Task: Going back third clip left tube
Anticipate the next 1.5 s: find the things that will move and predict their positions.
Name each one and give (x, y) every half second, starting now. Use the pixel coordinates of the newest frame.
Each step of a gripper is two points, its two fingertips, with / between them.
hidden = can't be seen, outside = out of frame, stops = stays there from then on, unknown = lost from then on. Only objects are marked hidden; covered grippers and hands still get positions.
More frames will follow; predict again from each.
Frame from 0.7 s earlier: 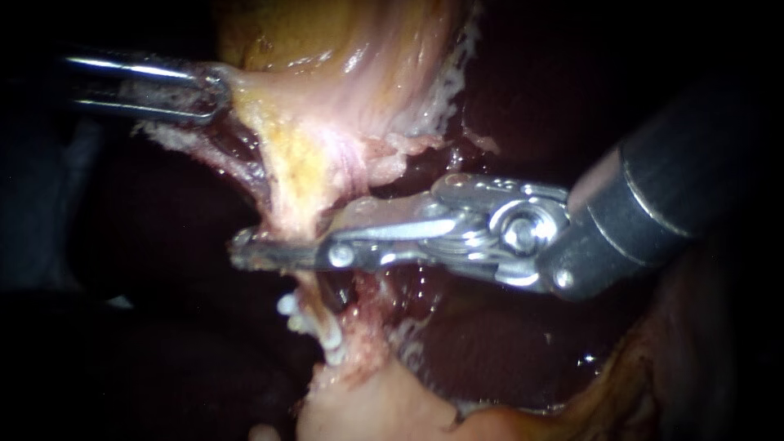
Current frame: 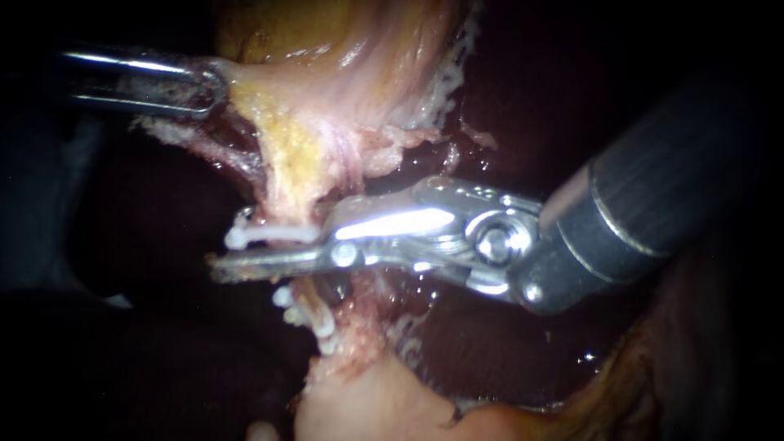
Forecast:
right gripper: (241, 217)/(209, 267) (267, 206)/(250, 274) (363, 211)/(358, 294) (446, 208)/(450, 292)

